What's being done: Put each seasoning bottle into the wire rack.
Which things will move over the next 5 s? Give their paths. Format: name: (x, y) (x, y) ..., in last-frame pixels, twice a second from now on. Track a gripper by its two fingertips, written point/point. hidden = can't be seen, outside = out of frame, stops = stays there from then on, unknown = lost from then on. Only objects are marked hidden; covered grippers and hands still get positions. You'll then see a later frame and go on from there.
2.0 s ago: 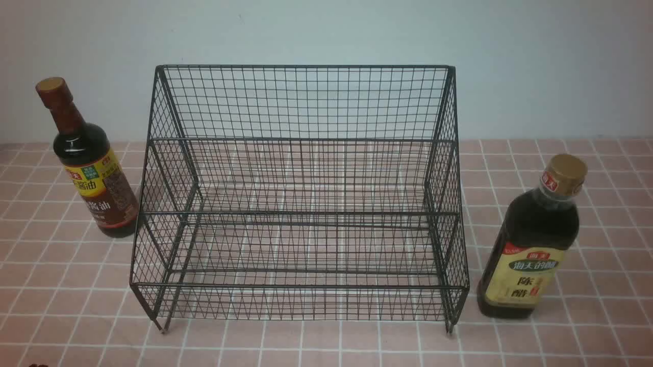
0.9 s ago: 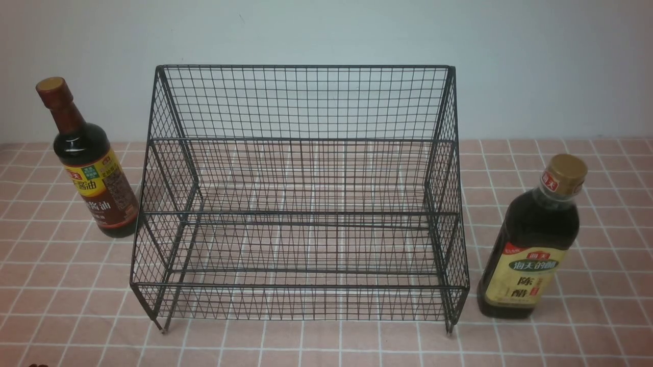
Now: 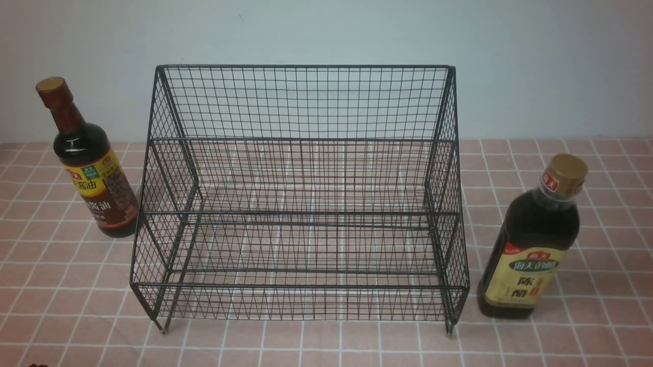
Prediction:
vinegar bottle with cream label: (532, 242) (532, 242) (532, 242) (532, 242) (532, 242) (533, 240) (605, 120) (610, 69) (470, 67) (446, 87) (426, 117)
right gripper: outside outside outside (522, 162)/(549, 200) (513, 189)/(533, 221) (525, 190)/(536, 220) (614, 41)/(638, 59) outside outside outside (423, 24)/(446, 39)

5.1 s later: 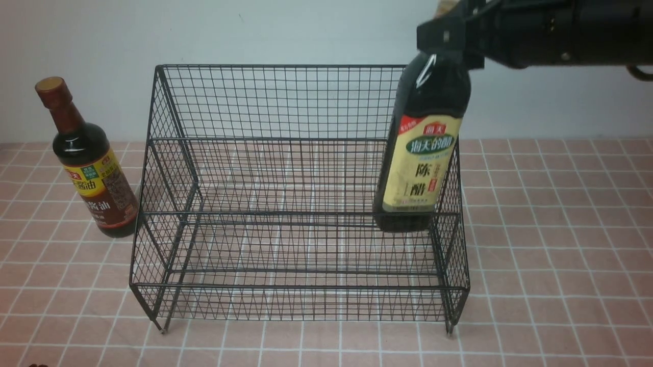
vinegar bottle with cream label: (423, 126) (404, 163) (398, 175) (391, 178) (379, 180) (366, 182) (354, 183) stops
right gripper: (418, 36)/(442, 49) (403, 91)/(427, 98) (399, 108)/(424, 112) (394, 104)/(422, 106) (388, 94)/(420, 94) outside outside outside outside outside outside

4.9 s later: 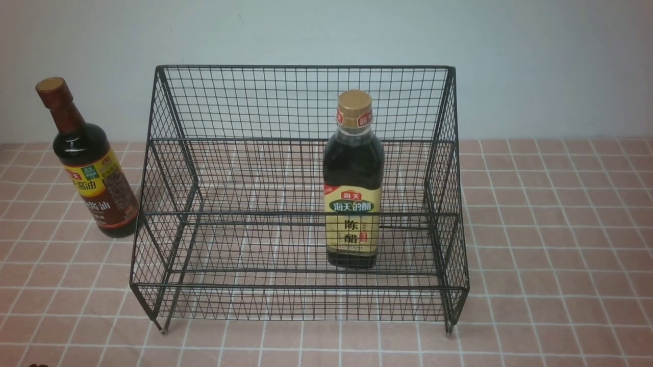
left gripper: outside outside outside outside outside outside (0, 59)/(33, 97) (15, 39)/(61, 79) (62, 58)/(87, 94) (85, 95)/(107, 123) (80, 101)/(111, 126)

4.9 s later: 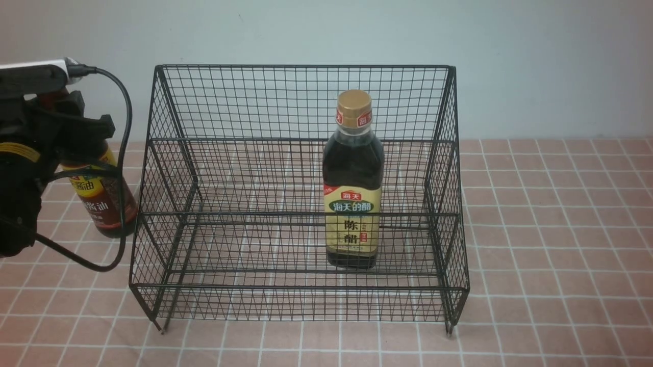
soy sauce bottle with brown neck: (88, 164) (103, 87) (122, 15) (199, 26) (231, 81) (252, 127) (248, 139) stops
left gripper: (80, 101)/(111, 126) outside outside outside (243, 8)/(267, 28) (264, 59)/(281, 80) (265, 43)/(281, 70) (175, 9)/(208, 28) (102, 134)/(88, 212) (73, 231)/(22, 349) outside

